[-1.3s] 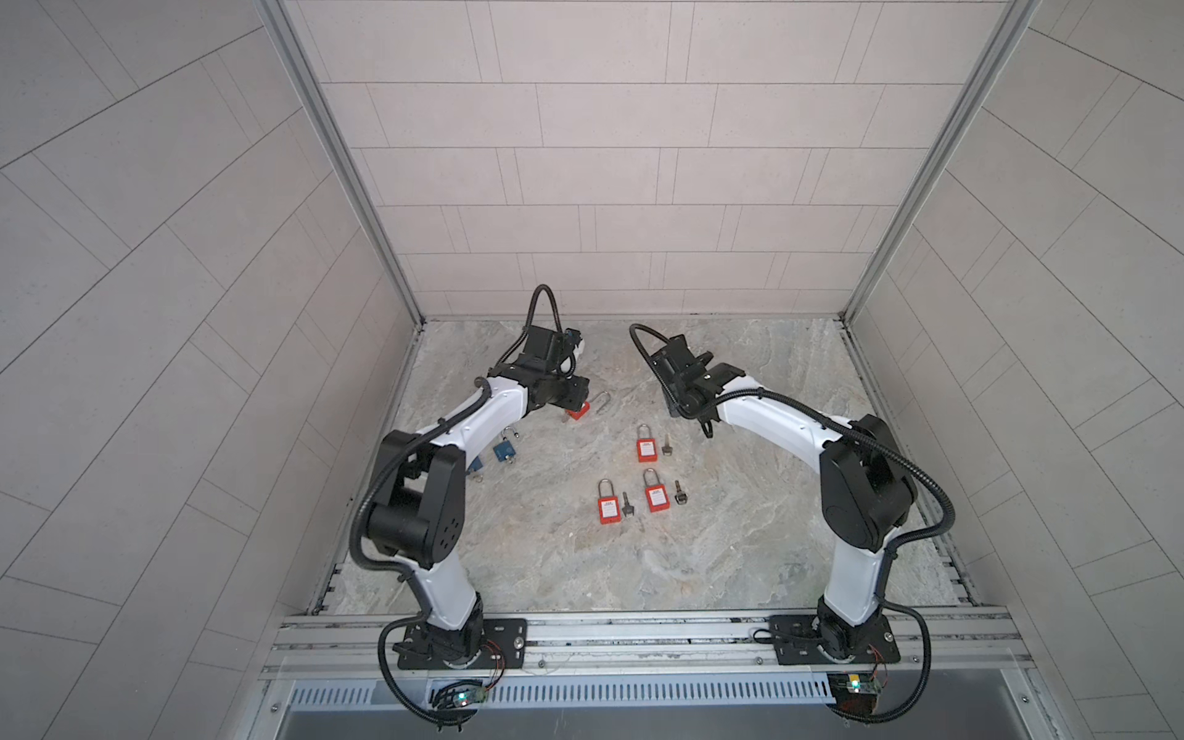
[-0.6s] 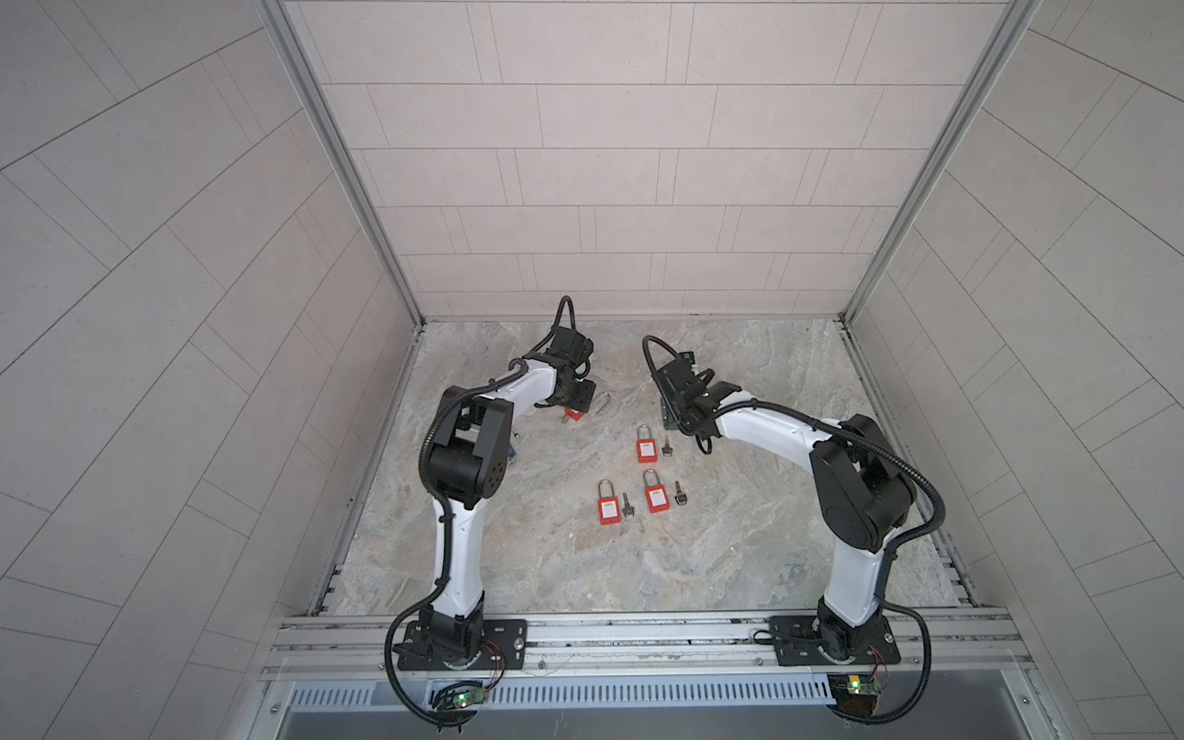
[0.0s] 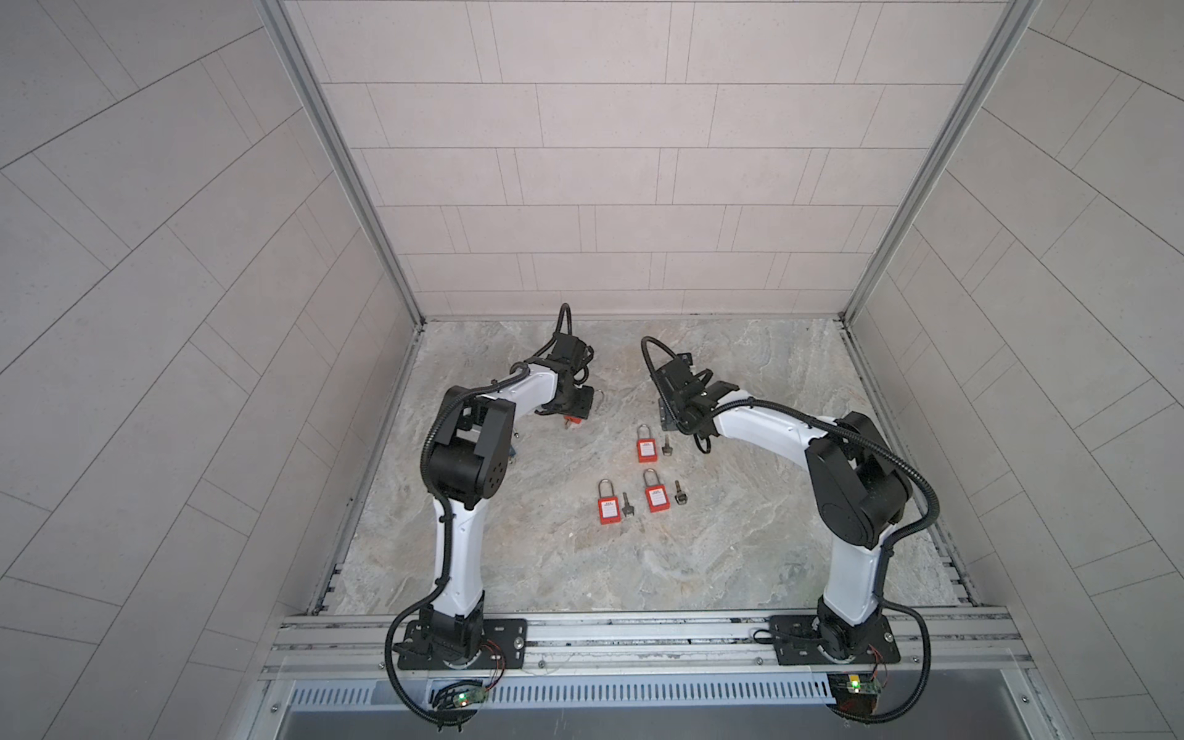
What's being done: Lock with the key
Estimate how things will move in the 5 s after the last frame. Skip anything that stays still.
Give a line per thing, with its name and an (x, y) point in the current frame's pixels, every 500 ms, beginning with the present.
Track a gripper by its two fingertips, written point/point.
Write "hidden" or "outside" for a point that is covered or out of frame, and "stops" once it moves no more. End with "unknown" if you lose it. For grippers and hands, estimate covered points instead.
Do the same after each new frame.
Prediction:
red padlock: (574, 416) hidden hidden (570, 448) (570, 448) hidden (570, 448) hidden hidden (605, 427) (613, 444)
small dark key: (566, 427) (569, 440) (573, 452) (577, 462) (577, 462) hidden (577, 462) hidden hidden hidden hidden
left gripper: (574, 416)/(586, 414) (572, 431)/(585, 426) (571, 445)/(584, 438) (570, 457)/(583, 448) (562, 437)/(577, 427) (524, 426)/(519, 406) (504, 425)/(489, 399) (505, 428)/(488, 401) (508, 430)/(494, 404) (520, 444)/(518, 420) (549, 459)/(557, 441)
right gripper: (664, 429)/(675, 429) (656, 432)/(667, 434) (647, 434)/(659, 438) (638, 437)/(651, 442) (620, 435)/(631, 446) (571, 449)/(583, 462) (551, 454)/(564, 467) (555, 454)/(566, 465) (558, 455)/(569, 464) (588, 443)/(599, 451) (618, 453)/(623, 449)

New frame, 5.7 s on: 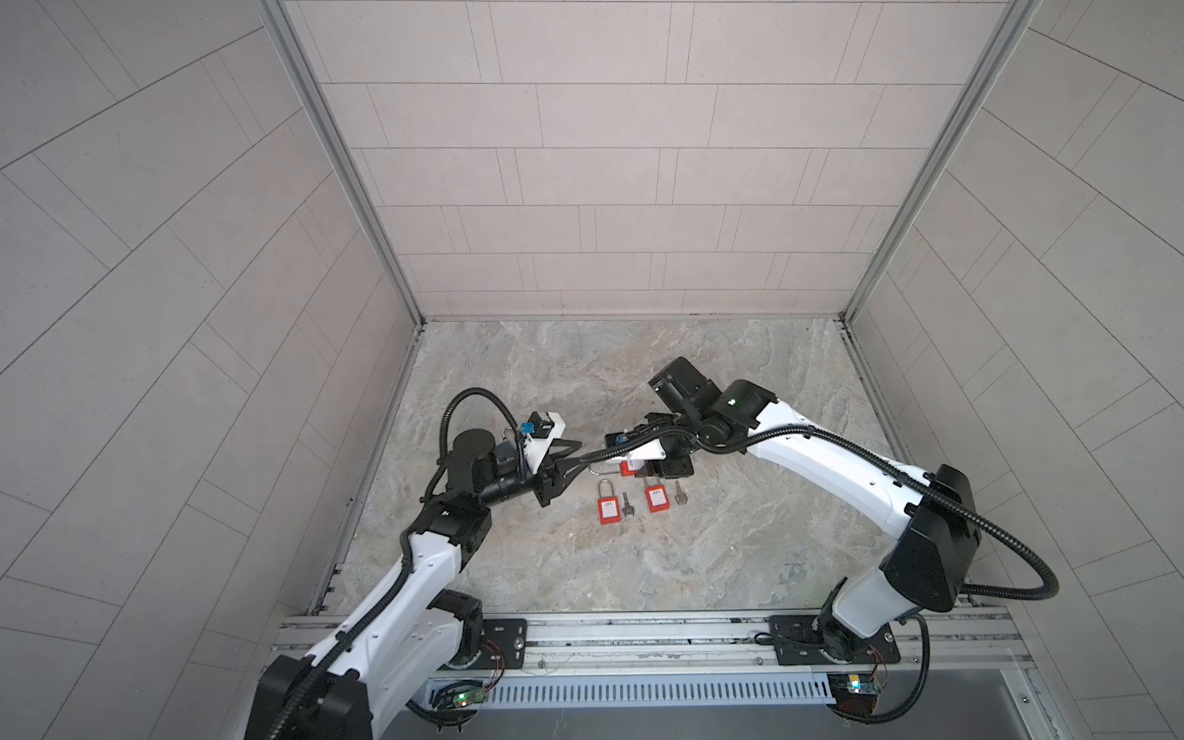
red padlock: (622, 468) (626, 468) (631, 468) (633, 468) (640, 472) (644, 468) (648, 468) (651, 470) (653, 468) stops
left gripper: (577, 470)/(583, 446) (582, 472)/(587, 451) (586, 475)/(590, 457) (593, 472)/(597, 460) (601, 474)/(605, 464) (612, 479)/(616, 472) (618, 479)/(620, 472) (626, 481)/(628, 475) (633, 477)/(635, 472) stops
right gripper: (631, 474)/(633, 462) (634, 474)/(636, 462) (637, 474)/(639, 462) (638, 474)/(640, 462) (648, 477)/(648, 464) (655, 472)/(655, 461) (659, 472)/(659, 461) (660, 475)/(660, 464) (662, 474)/(662, 462) (660, 479)/(662, 464) (690, 457)/(690, 450)

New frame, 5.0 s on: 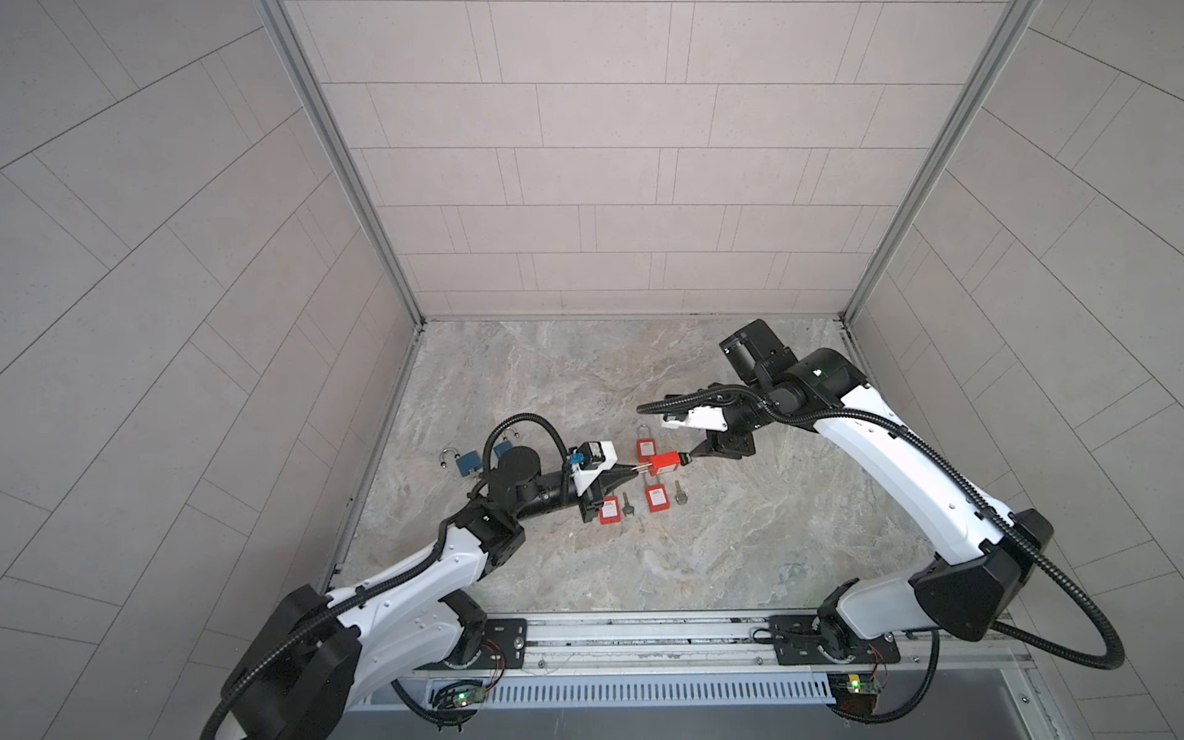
red padlock: (660, 462) (660, 462) (661, 461) (663, 461) (664, 464) (665, 465) (666, 467) (666, 470) (648, 462) (625, 451) (609, 446)
small dark key: (684, 459) (684, 461) (684, 460) (685, 459) (688, 461) (690, 462) (692, 462) hidden hidden (707, 468) (705, 466)
left gripper: (638, 474)/(638, 466) (638, 474)/(638, 466) (639, 473)/(639, 465) (640, 472)/(640, 465) (642, 476)/(642, 468) (643, 477)/(643, 469) (644, 477)/(644, 470) (644, 477)/(644, 472) (627, 470)/(627, 464) (606, 460)/(606, 455) (594, 448)/(595, 443)

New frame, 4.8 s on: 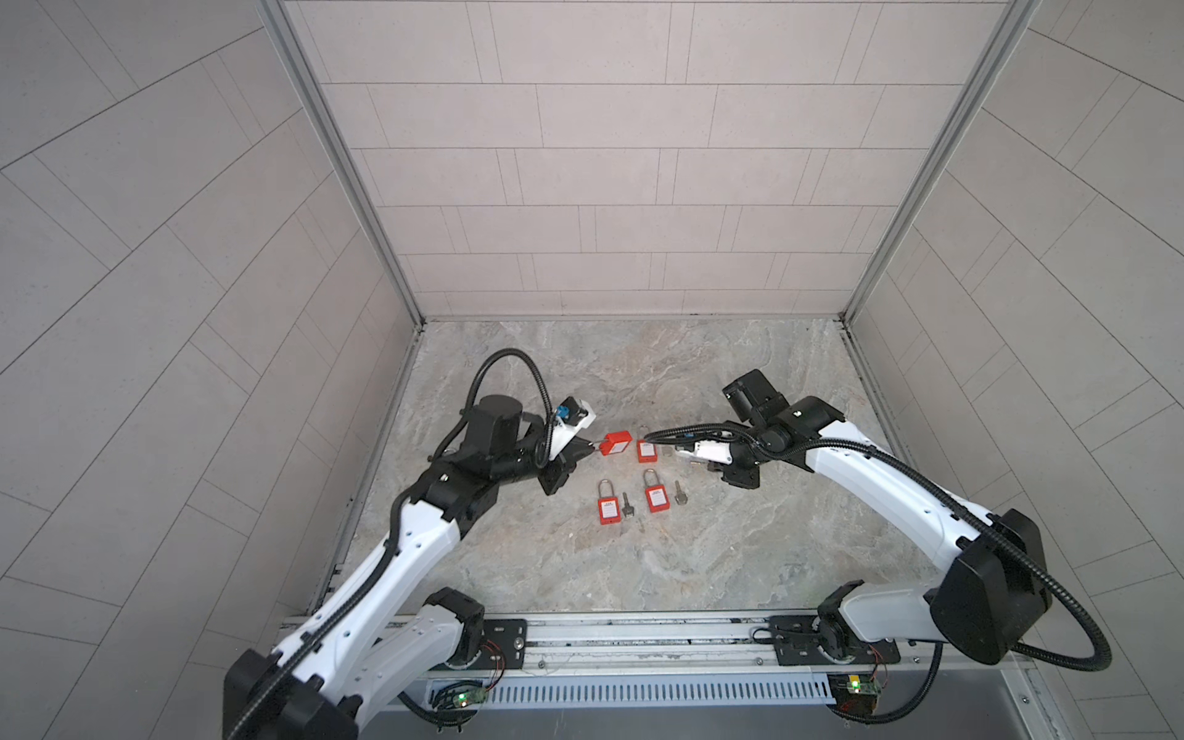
red padlock: (612, 444) (604, 450) (598, 457) stops
small dark key: (705, 466) hidden hidden hidden hidden hidden hidden hidden hidden (623, 466) (623, 466)
left gripper: (596, 450)/(594, 444) (593, 446)/(596, 442) (591, 445)/(598, 442) (594, 451)/(601, 450) (595, 442)/(607, 440) (541, 415)/(551, 400) (503, 434)/(511, 411) (502, 457)/(508, 434) (509, 458)/(513, 435) (511, 449)/(514, 429) (512, 443)/(514, 424)
right gripper: (707, 470)/(709, 462) (703, 471)/(706, 464) (699, 472)/(704, 465) (695, 475)/(700, 468) (690, 474)/(695, 467) (646, 475)/(653, 475) (620, 473)/(627, 477) (617, 472)/(624, 475) (616, 470)/(623, 474) (616, 459)/(627, 464) (617, 450)/(630, 457)

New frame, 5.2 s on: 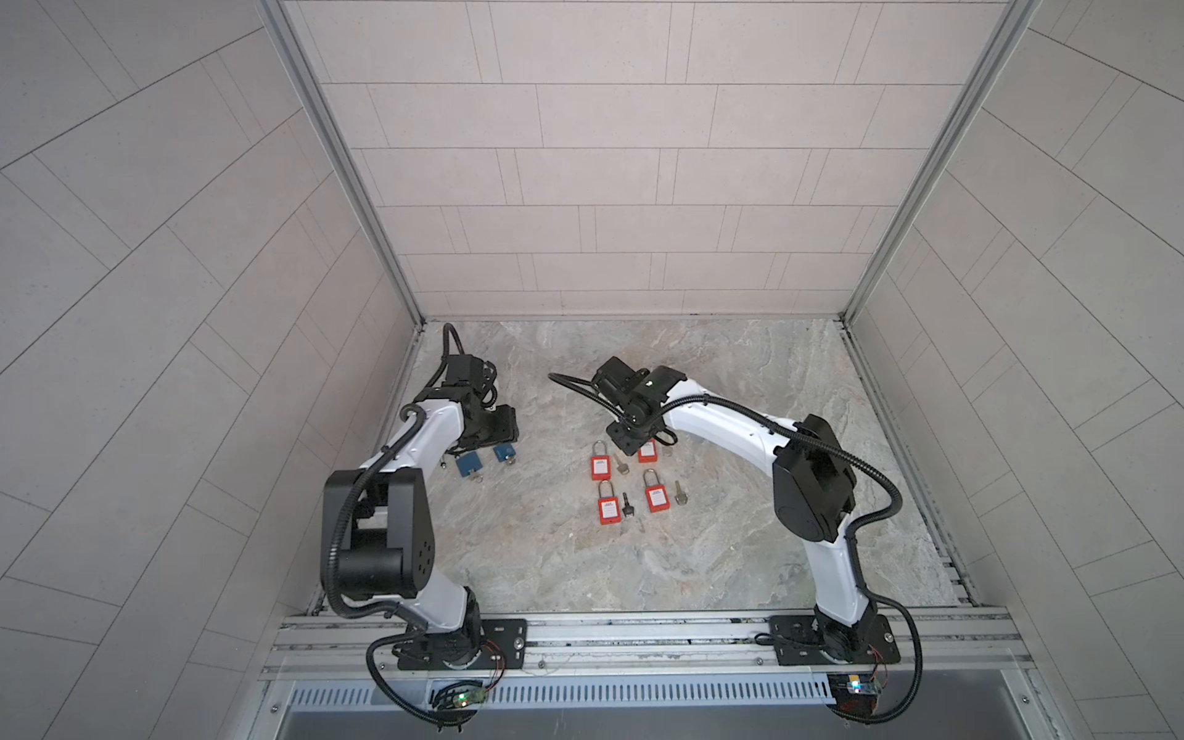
blue padlock with key: (503, 450) (503, 450) (504, 451) (511, 458) (523, 469) (527, 471) (529, 472) (529, 472) (530, 471) (541, 462) (586, 443)
left gripper: (512, 442)/(514, 424) (512, 431)/(516, 414) (508, 441)/(518, 430) (509, 454)/(521, 445) (512, 464)/(523, 454) (473, 451)/(482, 438) (455, 448)/(464, 434) (454, 452)/(465, 437) (457, 453)/(468, 438) (472, 452)/(482, 436) (520, 447)/(529, 432)
right gripper: (618, 448)/(631, 455) (620, 451)/(633, 459) (618, 451)/(631, 458) (619, 455)/(632, 462) (609, 456)/(621, 460) (576, 467)/(583, 459) (540, 480)/(543, 465) (530, 483)/(532, 466) (527, 480)/(530, 465) (537, 471)/(541, 456) (586, 452)/(589, 438)

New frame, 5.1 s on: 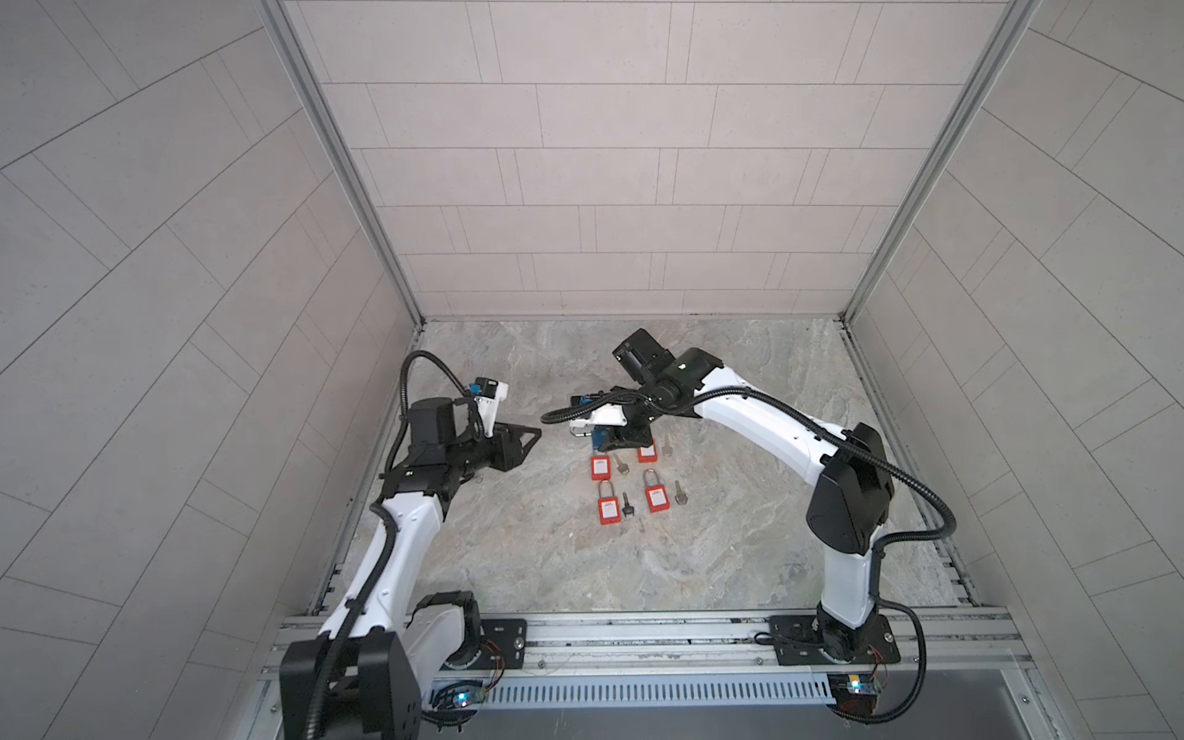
blue padlock with key: (599, 438) (610, 454) (612, 460) (612, 463) (612, 467) (613, 468) (615, 463) (617, 452) (620, 454) stops
left gripper: (533, 446)/(542, 431) (565, 463)/(556, 439) (577, 468)/(567, 446) (583, 471)/(578, 453) (590, 473)/(588, 460) (596, 471)/(595, 462) (600, 467)/(598, 460) (602, 461)/(600, 455) (606, 463)/(604, 457) (609, 465)/(607, 459) (613, 470)/(611, 463)
right gripper: (599, 448)/(603, 433) (613, 463)/(614, 447) (616, 470)/(616, 452) (616, 474)/(615, 456) (616, 477)/(614, 459) (616, 477)/(615, 459) (621, 471)/(619, 455) (633, 453)/(632, 441) (636, 456)/(634, 444) (633, 467)/(633, 452) (633, 470)/(633, 456)

